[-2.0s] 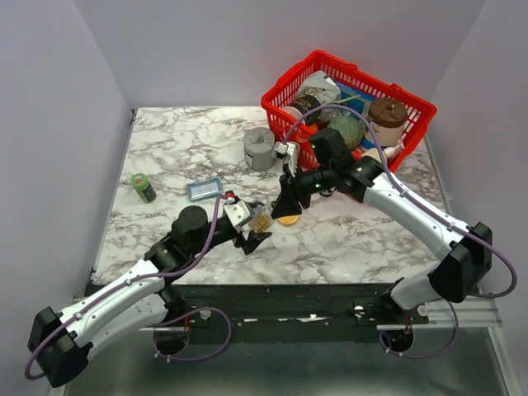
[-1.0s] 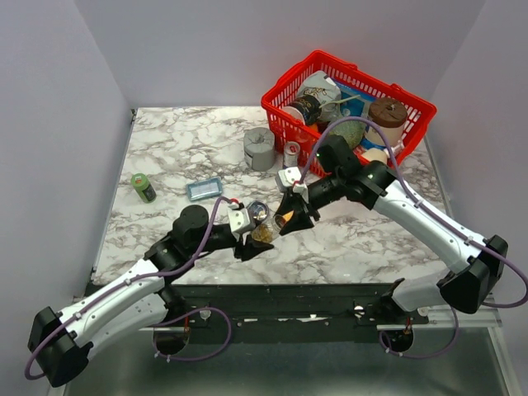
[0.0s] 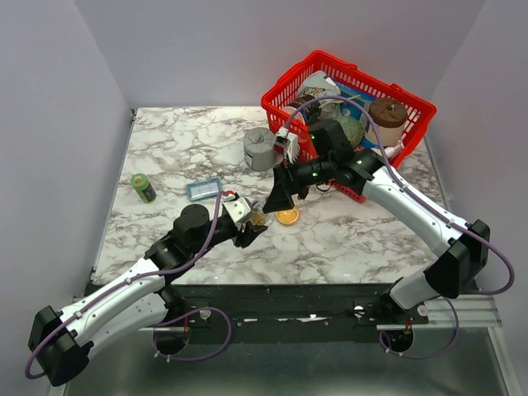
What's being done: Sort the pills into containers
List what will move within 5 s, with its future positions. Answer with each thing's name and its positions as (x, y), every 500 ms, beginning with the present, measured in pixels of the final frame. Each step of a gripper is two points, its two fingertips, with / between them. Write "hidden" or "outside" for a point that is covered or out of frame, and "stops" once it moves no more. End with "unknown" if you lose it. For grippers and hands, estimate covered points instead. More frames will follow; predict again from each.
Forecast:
clear pill bottle with yellow pills: (260, 217) (261, 218) (264, 227) (261, 219) (261, 220) (264, 233) (263, 227) (263, 227) (265, 236) (265, 233) (262, 228)
small round bottle cap: hidden hidden (276, 218) (272, 208) (272, 209) (276, 225) (274, 218) (273, 215) (277, 227) (277, 224) (274, 217)
robot's left gripper: (259, 211)/(268, 226) (261, 214)/(269, 230) (266, 226)/(271, 243) (262, 216)/(269, 232) (261, 216)/(269, 232) (265, 231)/(269, 248) (266, 226)/(271, 242) (265, 223)/(271, 239) (268, 235)/(272, 252) (267, 233)/(271, 249) (266, 227)/(271, 243)
robot's right gripper: (264, 210)/(274, 198) (269, 213)/(270, 205) (276, 240)/(265, 210) (267, 222)/(276, 205) (269, 218)/(272, 212) (277, 242)/(265, 217) (273, 233)/(275, 206) (268, 221)/(271, 215) (275, 238)/(269, 225) (275, 239)/(269, 208) (268, 230)/(275, 207)

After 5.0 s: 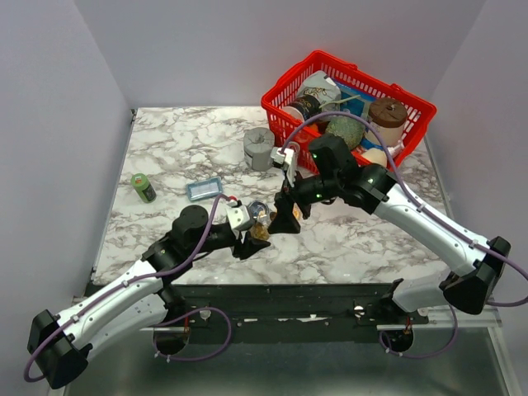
clear pill bottle with yellow pills: (262, 228) (263, 228) (264, 231) (264, 229) (263, 225) (262, 223) (262, 222) (260, 226) (258, 229) (257, 225) (237, 202)
small round bottle cap: (274, 217) (274, 217) (277, 221) (276, 220) (275, 215) hidden hidden hidden (280, 197) hidden hidden
robot's left gripper: (266, 227)/(271, 243) (265, 226)/(271, 242) (267, 228)/(271, 246) (268, 229)/(272, 247) (267, 225)/(273, 241) (266, 222)/(273, 237) (264, 221)/(272, 236) (263, 225)/(268, 242) (260, 227)/(266, 244) (262, 225)/(269, 240) (251, 210)/(261, 223)
robot's right gripper: (268, 230)/(275, 207) (269, 224)/(271, 215) (276, 230)/(270, 217) (277, 234)/(268, 217) (272, 222)/(276, 192) (264, 218)/(274, 203) (265, 214)/(269, 205) (269, 226)/(263, 213) (285, 202)/(284, 190) (309, 231)/(313, 222) (312, 240)/(320, 221)

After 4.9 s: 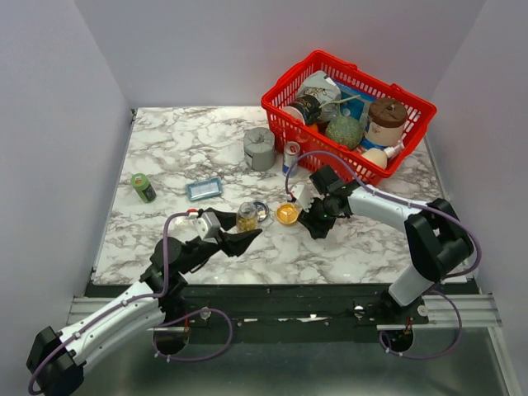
clear pill bottle with yellow pills: (247, 217) (198, 140) (214, 167) (248, 201) (259, 212) (262, 216) (267, 217) (271, 216) (273, 217) stops
robot's left gripper: (252, 214)/(262, 228) (211, 138)/(223, 147) (228, 158)/(238, 177) (256, 199)/(263, 214) (262, 213)/(271, 224) (264, 221)/(273, 230) (264, 227)/(274, 235) (266, 229)/(276, 236) stops
robot's right gripper: (313, 237)/(319, 224) (312, 238)/(319, 216) (313, 236)/(320, 214) (315, 230)/(320, 205) (325, 217)/(332, 193) (328, 213)/(337, 190) (331, 211)/(341, 188) stops

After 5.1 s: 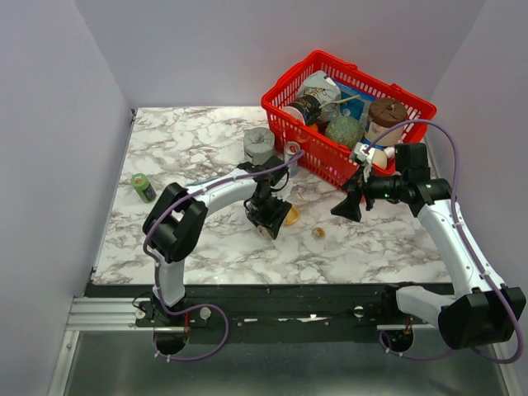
clear pill bottle with yellow pills: (272, 221) (272, 221) (272, 220) (272, 220) (272, 220) (272, 220) (273, 219) (272, 220) (273, 218) (272, 228) (268, 235)
robot's left gripper: (265, 232)/(276, 238) (265, 231)/(277, 237) (265, 231)/(277, 237) (265, 230)/(277, 236) (265, 230)/(277, 236) (264, 231)/(276, 236) (266, 230)/(277, 235) (265, 229)/(277, 235) (265, 230)/(276, 237) (269, 233)/(276, 245) (274, 226)/(282, 244)
robot's right gripper: (332, 210)/(342, 188) (333, 210)/(343, 188) (333, 211)/(342, 189) (333, 211)/(343, 189) (333, 211)/(342, 189) (333, 211)/(342, 189) (334, 211)/(343, 189) (334, 211)/(343, 189) (334, 212)/(342, 189) (334, 224)/(338, 198) (334, 239)/(327, 208)

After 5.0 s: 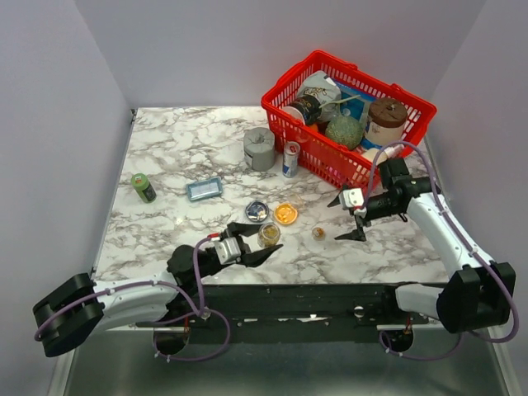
clear pill bottle with yellow pills: (269, 235) (246, 236) (244, 235) (252, 236) (271, 228) (286, 219) (289, 219) (288, 221) (284, 221) (282, 220) (284, 225)
small round bottle cap: (318, 233) (318, 233) (318, 233) hidden (309, 190) (301, 198) (299, 206) (297, 210) (293, 210) (292, 209) (292, 217)
robot's left gripper: (276, 226)/(283, 243) (253, 223)/(262, 241) (251, 225)/(261, 242) (257, 227)/(266, 243) (269, 227)/(276, 241) (291, 215)/(296, 232) (294, 215)/(298, 231) (293, 219)/(298, 233) (289, 221)/(293, 236) (288, 219)/(293, 234) (289, 228)/(292, 243)
robot's right gripper: (335, 238)/(328, 207) (325, 242)/(315, 215) (322, 245)/(315, 228) (322, 242)/(318, 231) (311, 200)/(308, 186) (302, 206)/(298, 193) (301, 216)/(296, 204) (298, 219)/(294, 207) (293, 220)/(291, 208) (290, 221)/(289, 200) (307, 232)/(292, 199)

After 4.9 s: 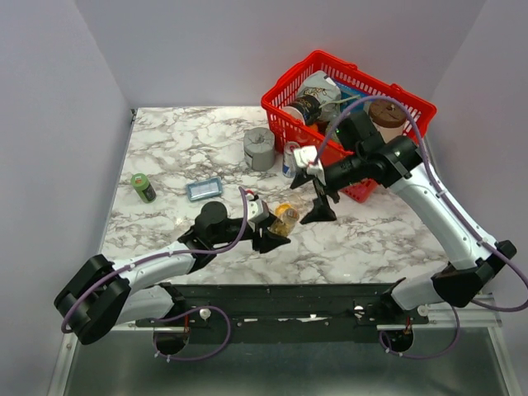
clear pill bottle with yellow pills: (284, 223) (285, 234) (286, 235) (281, 231) (276, 229) (278, 224) (280, 233) (280, 239) (271, 224) (270, 220) (278, 234)
small round bottle cap: (291, 215) (294, 225) (295, 226) hidden hidden hidden (288, 223) (289, 230) (278, 212) (276, 210) (284, 225)
robot's left gripper: (288, 224)/(291, 239) (290, 236)/(291, 251) (290, 238)/(291, 252) (285, 230)/(288, 245) (277, 227)/(284, 240) (279, 220)/(286, 235) (286, 238)/(288, 253) (286, 241)/(287, 256) (273, 225)/(280, 238) (273, 222)/(280, 236) (283, 239)/(285, 254)
robot's right gripper: (300, 222)/(291, 190) (306, 240)/(287, 212) (300, 242)/(286, 221) (289, 229)/(283, 215) (282, 224)/(284, 214) (281, 208)/(282, 183) (301, 240)/(282, 210) (293, 239)/(283, 225) (277, 222)/(276, 210) (280, 223)/(276, 195) (291, 239)/(272, 212)

